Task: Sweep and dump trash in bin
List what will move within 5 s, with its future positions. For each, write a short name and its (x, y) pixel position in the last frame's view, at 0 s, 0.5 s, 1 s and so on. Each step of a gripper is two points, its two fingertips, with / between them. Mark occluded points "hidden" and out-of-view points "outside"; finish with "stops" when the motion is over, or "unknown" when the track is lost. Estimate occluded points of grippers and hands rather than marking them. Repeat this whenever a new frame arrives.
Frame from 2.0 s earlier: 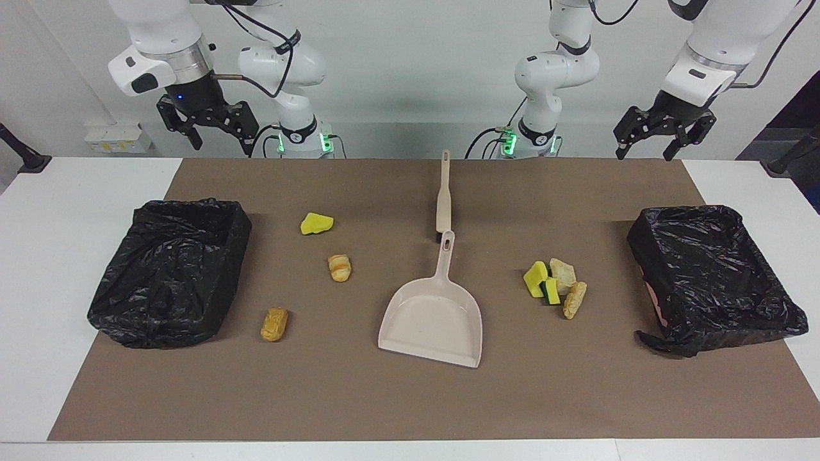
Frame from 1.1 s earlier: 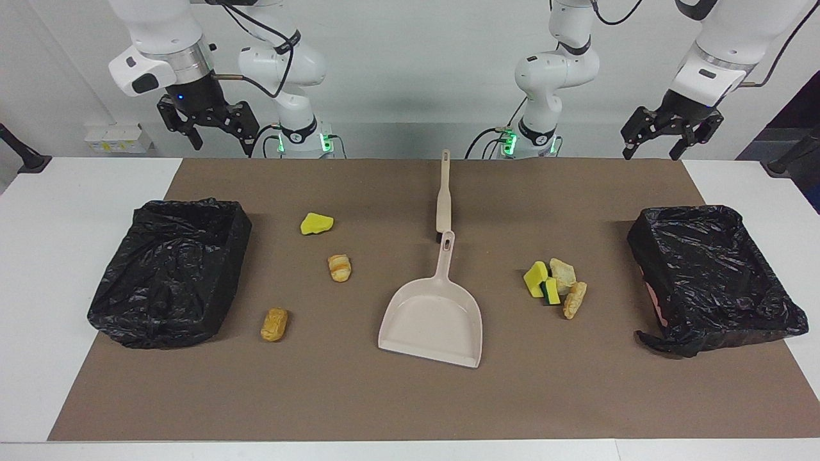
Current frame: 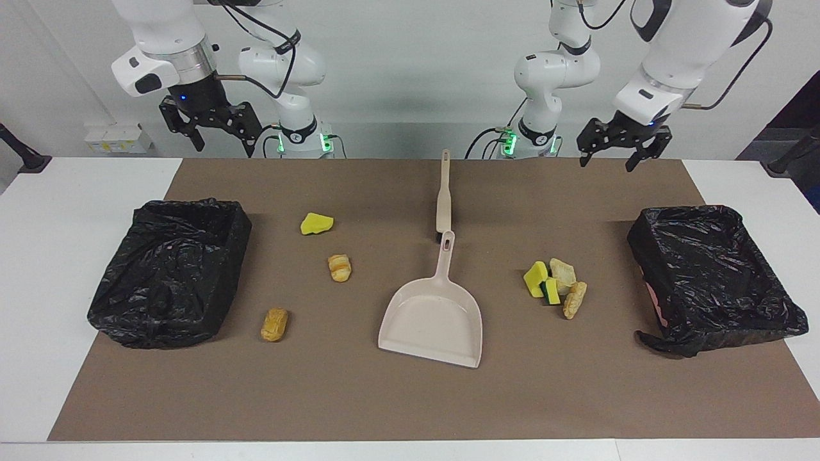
beige dustpan: (433, 314) (433, 314) (433, 314) (433, 314) (433, 314) (433, 314) (434, 314) (439, 314) (445, 315) (448, 316) (451, 321)
beige hand brush: (443, 200) (443, 200) (443, 200) hidden hidden hidden hidden (512, 182) (571, 218) (599, 234) (593, 250)
robot's left gripper: (529, 173)/(569, 178) (459, 165)/(494, 173) (441, 162)/(471, 169) (434, 175)/(463, 182) (435, 178)/(460, 185) (444, 183)/(452, 185) (468, 176)/(476, 179) (519, 153)/(528, 155) (563, 187)/(573, 187) (586, 220)/(595, 219) (579, 227)/(588, 225)
robot's right gripper: (216, 158)/(262, 161) (293, 211)/(337, 216) (368, 240)/(409, 246) (406, 273)/(443, 279) (424, 266)/(458, 270) (427, 265)/(458, 268) (428, 270)/(456, 272) (436, 271)/(448, 273) (436, 270)/(449, 270) (432, 274)/(445, 272) (420, 282)/(431, 277)

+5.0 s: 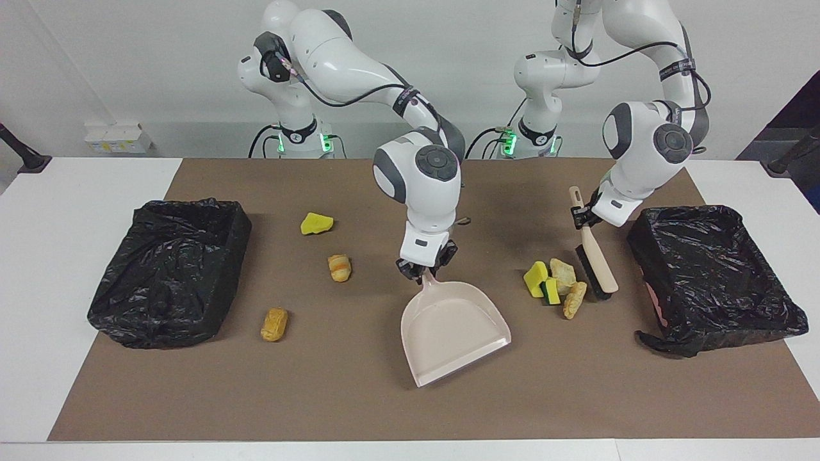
beige dustpan: (451, 321) (448, 323) (441, 319) (432, 309) (436, 291) (435, 288) (433, 285) (429, 284) (424, 286) (420, 286) (406, 289)
beige hand brush: (593, 250) (583, 254) (585, 257) (594, 263) (584, 266) (577, 268) (542, 263) (485, 252) (465, 245) (461, 242) (495, 245)
yellow-green sponge piece: (536, 278) (536, 278) (534, 278) (532, 279) (532, 280) (531, 280) (506, 275) (468, 266) (452, 268) (448, 268) (438, 271)
yellow-green sponge piece: (550, 291) (550, 291) (549, 292) (547, 293) (547, 293) (546, 293) (516, 289) (469, 283) (455, 280) stops
pale bread chunk: (562, 274) (562, 274) (561, 274) (557, 275) (556, 277) (554, 276) (524, 272) (478, 266) (459, 260) (453, 259) (442, 259)
oblong bread piece: (574, 300) (574, 300) (573, 300) (570, 300) (570, 300) (565, 300) (533, 298) (480, 291) (459, 291) (453, 290) (451, 297)
robot's left gripper: (579, 227)/(588, 225) (562, 233)/(571, 231) (564, 233)/(573, 232) (580, 239)/(589, 238) (571, 243)/(580, 243) (551, 246)/(560, 245) (507, 240)/(516, 241) (475, 229)/(484, 230) (456, 223)/(465, 224) (462, 215)/(472, 217) (492, 222)/(502, 223)
robot's right gripper: (420, 282)/(431, 277) (409, 288)/(419, 282) (400, 292)/(409, 284) (386, 287)/(392, 277) (393, 283)/(396, 272) (393, 280)/(395, 268) (392, 280)/(394, 269) (389, 281)/(390, 270) (384, 283)/(385, 272) (377, 286)/(378, 275) (365, 291)/(366, 279)

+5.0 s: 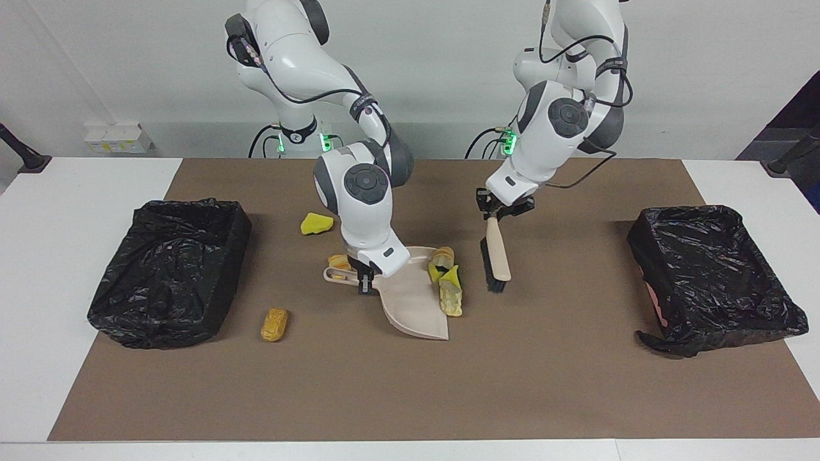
beige dustpan: (406, 289) (402, 288) (392, 285) (388, 284) (386, 284) (391, 287) stops
beige hand brush: (495, 245) (483, 244) (451, 238) (434, 241) (432, 246) (467, 270) (458, 279) (439, 259) (444, 249) (475, 254) (492, 255)
yellow-green sponge piece: (438, 271) (435, 270) (426, 268) (414, 274) (413, 273) (419, 275) (425, 272) (413, 256) (409, 263) stops
yellow-green sponge piece: (450, 278) (446, 277) (436, 278) (422, 287) (422, 286) (431, 287) (434, 283) (419, 267) stops
pale bread chunk: (442, 259) (439, 257) (430, 253) (414, 250) (401, 264) (408, 266) (413, 266) (405, 261) stops
oblong bread piece: (451, 297) (448, 297) (440, 299) (432, 305) (432, 303) (433, 305) (435, 301) (426, 298) (421, 293) stops
robot's left gripper: (492, 222)/(502, 223) (475, 226)/(483, 225) (440, 217)/(449, 218) (424, 220)/(433, 220) (423, 223)/(433, 224) (468, 246)/(478, 249) (461, 254)/(471, 256) (441, 227)/(450, 230) (446, 219)/(455, 222) (465, 228)/(475, 229) (522, 208)/(532, 208)
robot's right gripper: (365, 291)/(366, 279) (360, 293)/(360, 282) (349, 293)/(348, 282) (345, 294)/(345, 282) (343, 294)/(342, 283) (348, 294)/(348, 283) (356, 292)/(356, 280) (356, 292)/(356, 280) (355, 292)/(355, 281) (353, 292)/(353, 281) (335, 291)/(335, 280)

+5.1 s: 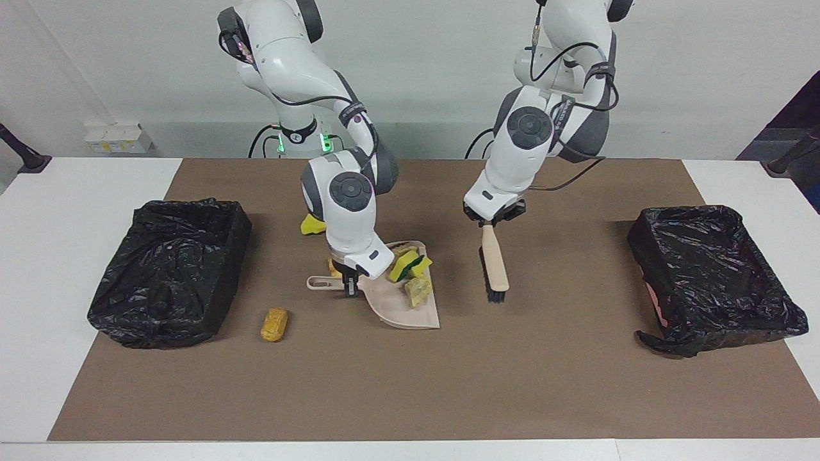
beige dustpan: (393, 283) (285, 269) (196, 257) (143, 244) (131, 240) (126, 235) (115, 228) (104, 223) (109, 222) (162, 238) (254, 256)
beige hand brush: (493, 255) (489, 223) (456, 209) (447, 209) stops
yellow-green sponge piece: (404, 264) (310, 248) (221, 234) (168, 224) (162, 225) (170, 234) (174, 248) (174, 248) (174, 248) hidden (174, 248)
yellow-green sponge piece: (419, 266) (326, 255) (238, 242) (185, 232) (179, 236) (188, 243) (193, 250) (191, 250) (191, 250) hidden (191, 250)
pale bread chunk: (405, 255) (309, 236) (223, 222) (174, 210) (171, 212) (189, 219) (210, 227) (210, 227) (210, 227) hidden (210, 227)
oblong bread piece: (418, 291) (316, 280) (223, 268) (167, 256) (155, 254) (163, 263) (173, 278) (173, 278) (173, 278) hidden (173, 278)
robot's left gripper: (528, 206)/(538, 205) (498, 196)/(507, 195) (434, 190)/(443, 189) (438, 190)/(447, 190) (437, 194)/(455, 193) (470, 210)/(502, 211) (531, 208)/(566, 212) (577, 186)/(617, 191) (595, 175)/(640, 180) (609, 178)/(653, 181) (606, 178)/(651, 181)
robot's right gripper: (327, 288)/(327, 277) (237, 265)/(242, 253) (117, 247)/(126, 235) (64, 225)/(73, 214) (76, 213)/(87, 204) (70, 207)/(79, 197) (63, 198)/(70, 186) (46, 187)/(54, 176) (71, 188)/(81, 178) (143, 212)/(154, 203) (253, 217)/(266, 211)

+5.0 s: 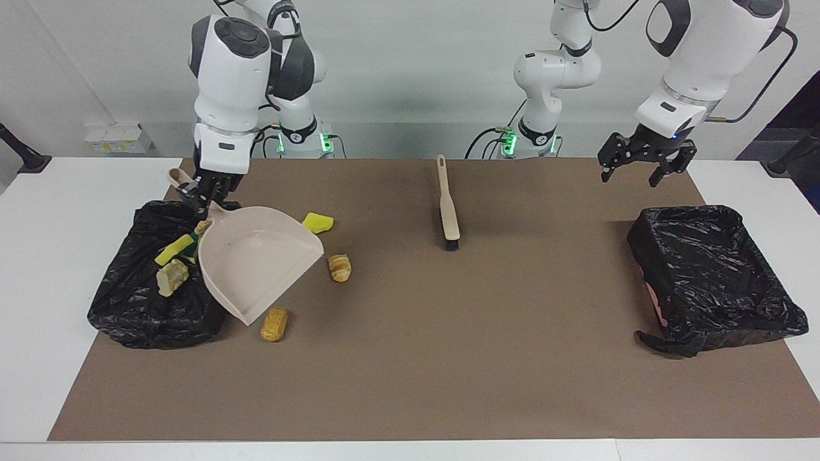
beige dustpan: (254, 256) (363, 273) (416, 284) (456, 297) (466, 293) (466, 296) stops
robot's left gripper: (606, 178)/(651, 181) (607, 175)/(652, 179) (607, 176)/(652, 179) (607, 176)/(651, 180) (607, 176)/(651, 180) (606, 177)/(651, 180) (606, 177)/(651, 180) (606, 181)/(650, 185) (583, 215)/(628, 221) (500, 231)/(541, 236) (433, 230)/(468, 234)
robot's right gripper: (253, 217)/(266, 211) (367, 229)/(381, 228) (433, 246)/(446, 246) (450, 252)/(462, 251) (452, 252)/(464, 252) (453, 257)/(465, 256) (447, 256)/(464, 256) (415, 255)/(448, 257) (308, 236)/(352, 246) (239, 166)/(284, 178) (222, 147)/(266, 158)

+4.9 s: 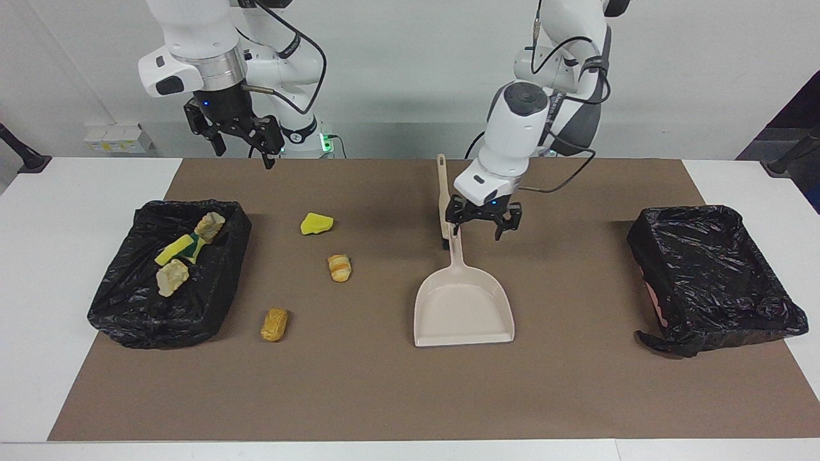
beige dustpan: (463, 300) (463, 300) (463, 300) (458, 301) (471, 308) (500, 310) (517, 305) (535, 291) (545, 286) stops
robot's left gripper: (434, 229)/(469, 234) (439, 242)/(474, 246) (440, 253)/(475, 258) (451, 258)/(467, 259) (475, 263)/(488, 266) (527, 266)/(539, 272) (566, 267)/(575, 277) (581, 262)/(589, 273) stops
robot's right gripper: (220, 149)/(264, 161) (222, 139)/(265, 148) (216, 145)/(260, 152) (214, 146)/(259, 153) (214, 147)/(259, 155) (214, 147)/(259, 154) (214, 148)/(259, 155) (237, 149)/(283, 154) (340, 157)/(380, 162) (403, 157)/(438, 159) (431, 169)/(460, 169)

